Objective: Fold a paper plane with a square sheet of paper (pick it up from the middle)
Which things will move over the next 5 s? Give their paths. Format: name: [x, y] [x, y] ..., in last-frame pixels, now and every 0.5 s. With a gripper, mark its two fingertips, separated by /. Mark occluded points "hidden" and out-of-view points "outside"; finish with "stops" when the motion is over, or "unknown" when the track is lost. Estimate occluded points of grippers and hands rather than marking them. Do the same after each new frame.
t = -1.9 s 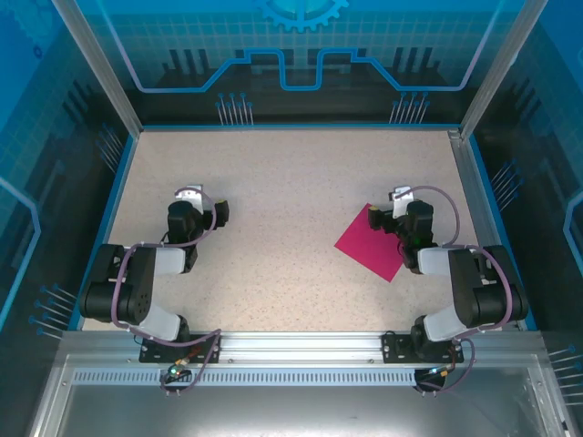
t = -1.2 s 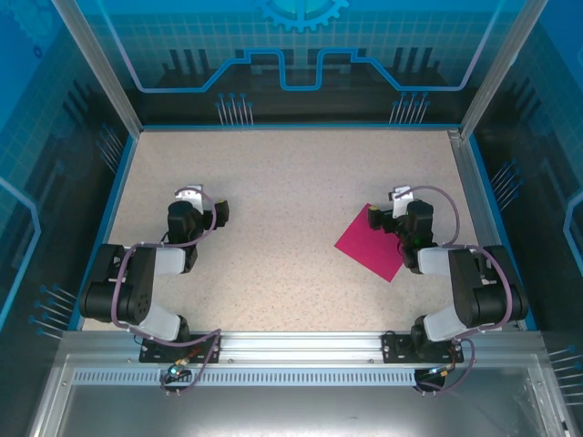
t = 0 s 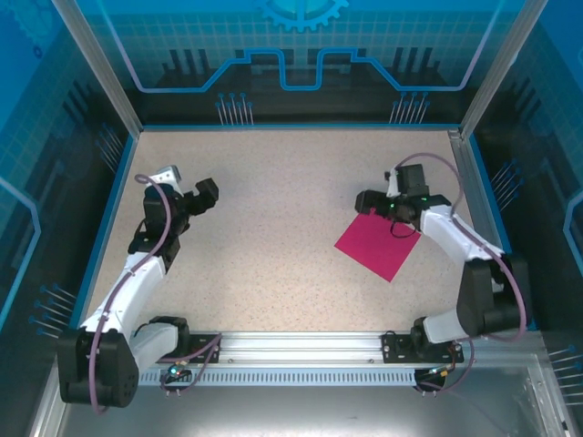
pink square paper sheet: [378, 240] [377, 240] [345, 244] [345, 244] [335, 244] stops
robot's left gripper: [181, 193]/[209, 182] [195, 210]/[218, 196] [203, 220]/[224, 206] [231, 233]/[250, 221] [238, 234]/[257, 224] [255, 243]/[276, 234] stops
robot's right gripper: [360, 204]/[388, 210] [341, 229]/[367, 233] [309, 249]/[332, 241] [333, 247]/[358, 246] [321, 249]/[350, 245] [321, 246]/[352, 243] [317, 250]/[348, 246] [317, 251]/[346, 247] [318, 248]/[348, 245] [316, 250]/[346, 247] [316, 249]/[341, 246]

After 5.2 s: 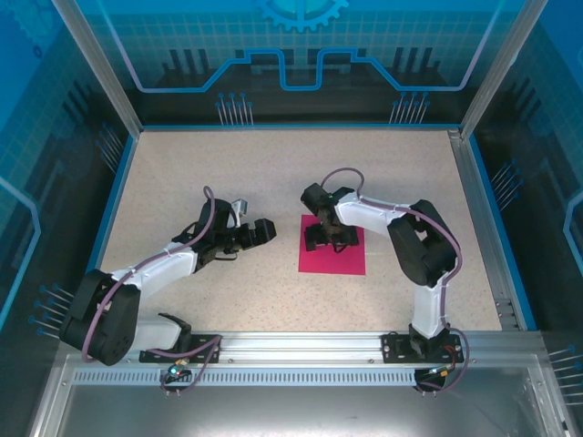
pink square paper sheet: [332, 244] [332, 244] [332, 244] [332, 244] [333, 244] [333, 244] [328, 241] [320, 238] [315, 238] [321, 251] [322, 255]
robot's left gripper: [252, 239]/[274, 231] [251, 239]/[274, 232] [251, 239]/[274, 232] [251, 239]/[274, 232] [251, 239]/[273, 232] [251, 239]/[273, 232] [250, 239]/[273, 232] [249, 237]/[272, 230] [247, 237]/[270, 230] [255, 234]/[277, 228] [277, 242]/[297, 237]
robot's right gripper: [315, 248]/[345, 244] [317, 246]/[348, 244] [318, 246]/[343, 244] [319, 246]/[339, 244] [315, 245]/[345, 243] [316, 248]/[345, 245] [317, 246]/[338, 245] [325, 248]/[333, 247] [306, 234]/[314, 234] [327, 258]/[336, 262] [327, 255]/[344, 260]

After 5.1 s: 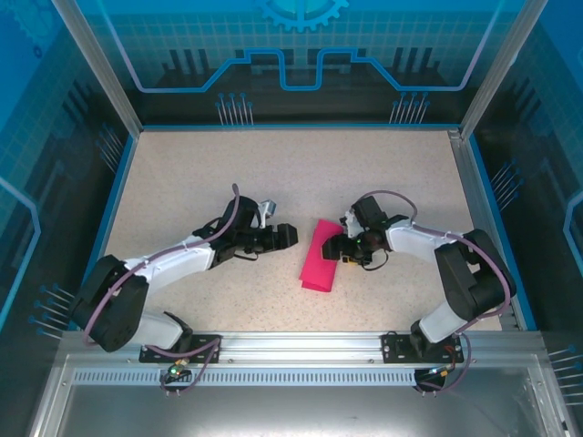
robot's left gripper: [280, 242]/[298, 238] [295, 248]/[306, 245] [297, 248]/[307, 245] [308, 253]/[312, 252] [312, 259]/[314, 259] [311, 261]/[313, 261] [310, 259]/[315, 258] [300, 247]/[308, 245] [299, 248]/[306, 246] [300, 250]/[305, 249] [308, 255]/[313, 253]

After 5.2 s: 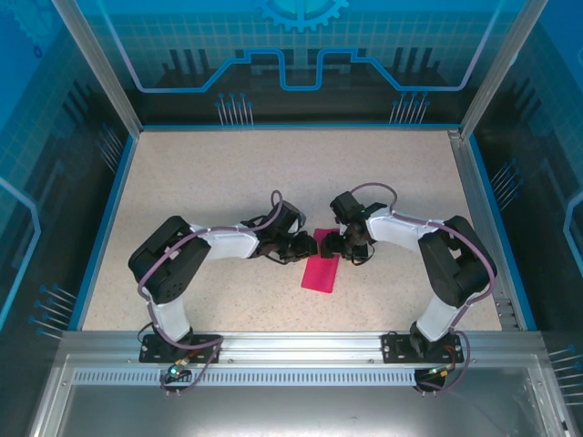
robot's right gripper: [327, 257]/[348, 259] [326, 256]/[348, 258] [334, 249]/[339, 250] [329, 262]/[331, 262] [332, 268]/[335, 269] [330, 276]/[332, 277] [325, 276]/[328, 277] [329, 286]/[331, 286] [328, 289]/[330, 290] [335, 271]/[337, 272] [339, 263]/[341, 264]

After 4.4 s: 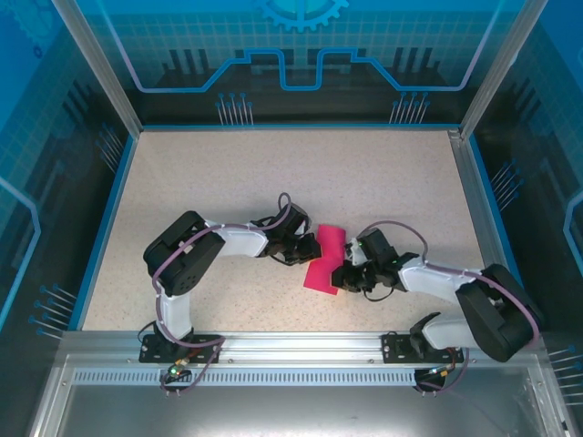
robot's right gripper: [331, 283]/[333, 284] [337, 261]/[339, 262] [339, 253]/[341, 254] [340, 251]/[342, 252] [341, 239]/[343, 240] [342, 236]/[345, 238] [343, 235]/[345, 236] [344, 230]/[346, 231] [346, 233]/[349, 235] [337, 268]/[341, 270] [332, 287]/[336, 288]

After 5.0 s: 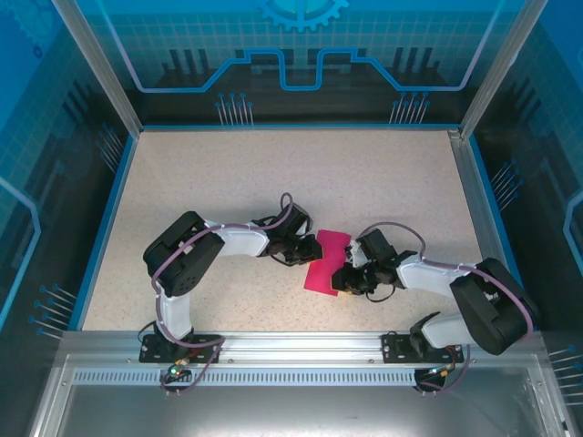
robot's left gripper: [317, 259]/[321, 258] [317, 260]/[324, 258] [301, 268]/[313, 264] [303, 272]/[315, 268] [304, 274]/[317, 269] [309, 276]/[321, 271] [311, 275]/[324, 270] [314, 266]/[327, 261] [320, 263]/[324, 261] stops
robot's right gripper: [332, 287]/[336, 288] [340, 278]/[351, 281] [337, 276]/[344, 278] [334, 273]/[341, 275] [334, 274]/[341, 276] [335, 274]/[343, 276] [335, 274]/[343, 276] [334, 274]/[343, 276] [334, 265]/[349, 269] [319, 283]/[341, 273] [303, 288]/[325, 270]

